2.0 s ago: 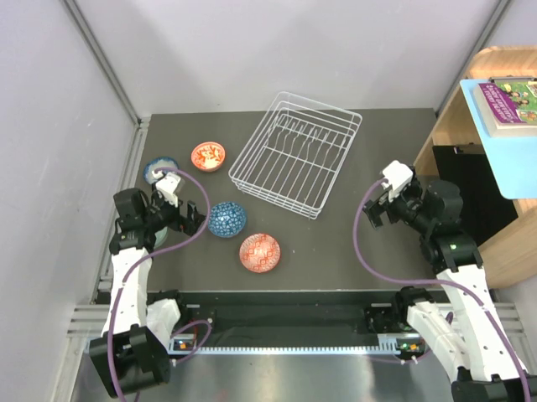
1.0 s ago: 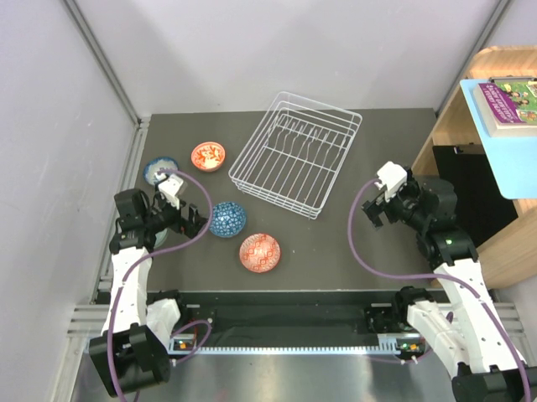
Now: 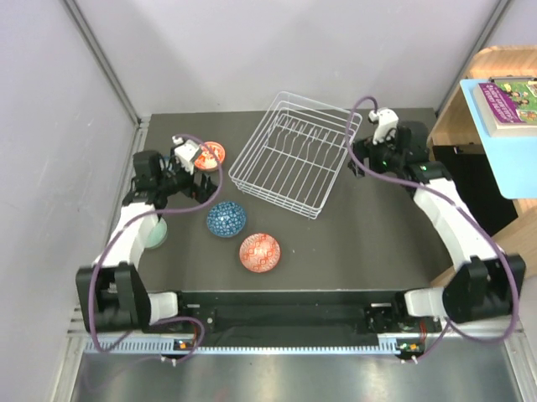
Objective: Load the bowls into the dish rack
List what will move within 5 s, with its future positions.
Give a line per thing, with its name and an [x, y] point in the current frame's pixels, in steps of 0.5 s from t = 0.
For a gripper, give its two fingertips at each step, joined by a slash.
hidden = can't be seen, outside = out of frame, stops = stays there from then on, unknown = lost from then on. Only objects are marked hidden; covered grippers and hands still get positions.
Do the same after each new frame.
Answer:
robot's left gripper: [200, 170]/[219, 186] [214, 165]/[231, 178] [228, 166]/[243, 181] [235, 175]/[249, 190] [245, 186]/[256, 203] [256, 195]/[264, 211] [251, 186]/[263, 203] [206, 170]/[227, 182] [184, 182]/[207, 190] [183, 150]/[205, 157] [191, 143]/[210, 150]
robot's right gripper: [349, 165]/[371, 157] [318, 185]/[336, 179] [316, 188]/[333, 182] [325, 186]/[338, 180] [337, 182]/[348, 176] [343, 179]/[355, 170] [335, 167]/[353, 154] [337, 152]/[360, 138] stops

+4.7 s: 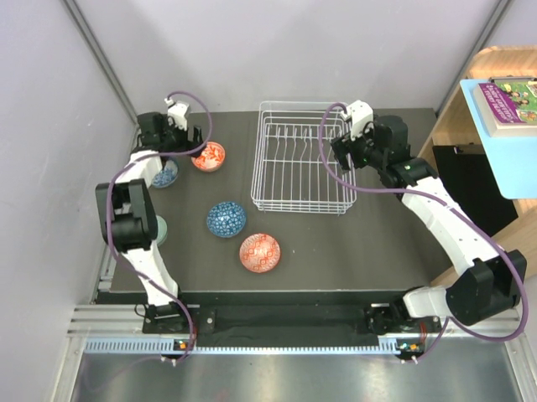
orange floral bowl: [208, 157] [210, 157] [212, 157] [213, 155] [229, 164] [265, 188] [276, 192] [279, 192] [279, 190] [281, 192] [283, 195]
robot's left gripper: [185, 138]/[206, 145] [192, 149]/[210, 156] [201, 156]/[206, 158] [205, 154]/[206, 154] [219, 139]/[220, 140] [268, 172]/[268, 173] [281, 181]/[282, 183] [280, 175]/[281, 176] [280, 173]/[281, 175] [283, 173]/[283, 175] [285, 178]/[286, 179]
robot's right gripper: [335, 156]/[359, 141] [335, 156]/[358, 141] [334, 158]/[358, 143] [324, 162]/[347, 148] [303, 174]/[316, 163] [302, 184]/[303, 177] [299, 183]/[299, 179] [294, 191]/[293, 186] [292, 195]/[291, 192] [288, 199]/[285, 197] [288, 198]/[285, 197]

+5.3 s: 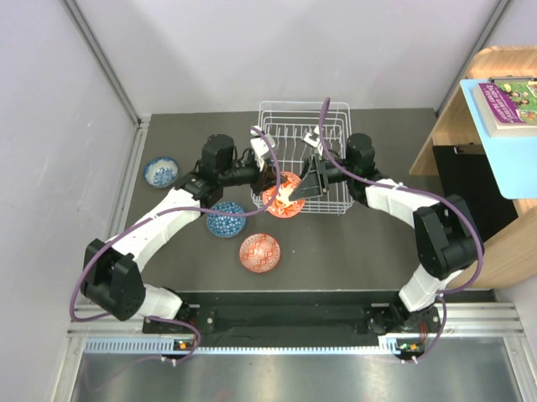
orange floral bowl: [283, 195] [284, 194] [283, 196] [284, 196] [288, 191] [294, 180] [307, 160] [321, 140] [341, 127] hidden hidden
robot's left gripper: [285, 177]/[286, 179] [285, 177]/[286, 178] [285, 176]/[287, 181] [286, 176]/[290, 185] [277, 166]/[289, 184] [245, 148]/[266, 164] [226, 151]/[248, 167] [206, 176]/[228, 191] [198, 194]/[221, 210] [191, 195]/[215, 209] [189, 195]/[213, 209]
robot's right gripper: [288, 198]/[285, 197] [287, 197]/[285, 196] [287, 197]/[285, 196] [287, 195]/[286, 194] [290, 191]/[291, 190] [297, 182]/[301, 182] [306, 164]/[317, 163] [317, 144]/[333, 141] [332, 128]/[352, 123] [320, 133]/[339, 124] [323, 132]/[341, 123]

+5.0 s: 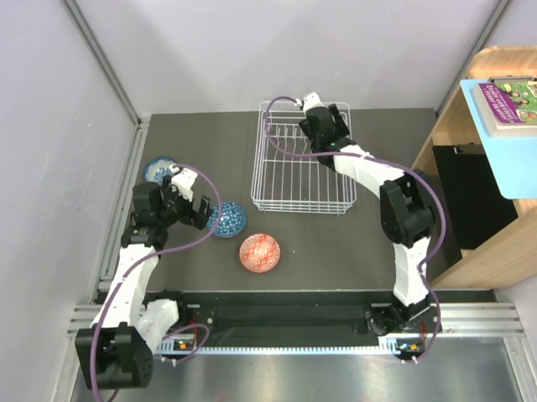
dark blue patterned bowl: [227, 219] [227, 219] [227, 219] [227, 219] [227, 219] [226, 220] [223, 221] [221, 218] [233, 203] [247, 188] [260, 187]
robot's left gripper: [189, 195]/[213, 209] [190, 195]/[213, 210] [192, 197]/[215, 211] [192, 197]/[215, 212] [195, 200]/[217, 215] [197, 208]/[217, 220] [211, 211]/[215, 213] [216, 213]/[216, 214] [222, 173]/[222, 173] [246, 173]/[247, 173] [259, 173]/[259, 173]
robot's right gripper: [323, 133]/[341, 124] [319, 138]/[336, 129] [316, 140]/[331, 130] [311, 136]/[333, 123] [312, 126]/[336, 112] [323, 118]/[352, 104] [328, 120]/[359, 105] [319, 140]/[347, 123] [280, 166]/[299, 152] [267, 183]/[272, 181] [269, 178]/[271, 180]

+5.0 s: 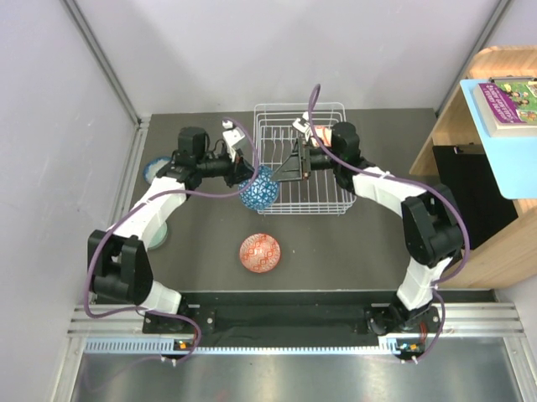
dark blue patterned bowl: [259, 187] [265, 183] [268, 181] [269, 178] [272, 177] [271, 179] [272, 183] [278, 181] [291, 170] [300, 158] [299, 142]
robot's left gripper: [258, 173]/[259, 173] [264, 170]/[264, 170] [266, 166]/[266, 166] [268, 164]/[269, 164] [271, 162]/[271, 162] [271, 160]/[273, 164] [269, 163]/[273, 170] [268, 165]/[274, 176] [261, 165]/[270, 178] [230, 155]/[248, 170] [218, 163]/[236, 178]
robot's right gripper: [269, 178]/[271, 180] [272, 175]/[274, 177] [275, 175]/[277, 178] [274, 174]/[274, 179] [278, 171]/[276, 177] [278, 173]/[276, 178] [277, 178]/[278, 183] [282, 175]/[287, 180] [293, 161]/[301, 163] [299, 159]/[311, 159] [291, 145]/[306, 142]

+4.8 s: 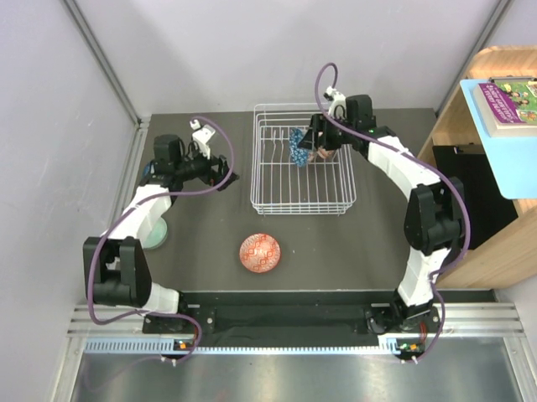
dark blue patterned bowl: [301, 147] [297, 137] [294, 131] hidden hidden hidden [286, 143] hidden [286, 143] stops
robot's left gripper: [221, 161]/[239, 175] [213, 172]/[232, 188] [200, 184]/[219, 196] [198, 184]/[216, 195] [198, 184]/[217, 196] [199, 185]/[217, 197] [198, 185]/[217, 197] [195, 185]/[214, 195] [170, 180]/[195, 185] [148, 166]/[174, 167] [135, 178]/[159, 176]
robot's right gripper: [298, 146]/[312, 145] [285, 141]/[301, 134] [285, 128]/[304, 118] [284, 135]/[302, 124] [281, 140]/[297, 128] [278, 143]/[291, 131] [275, 143]/[291, 127] [271, 142]/[291, 125] [280, 109]/[309, 92] [290, 140]/[317, 123] [293, 139]/[322, 123]

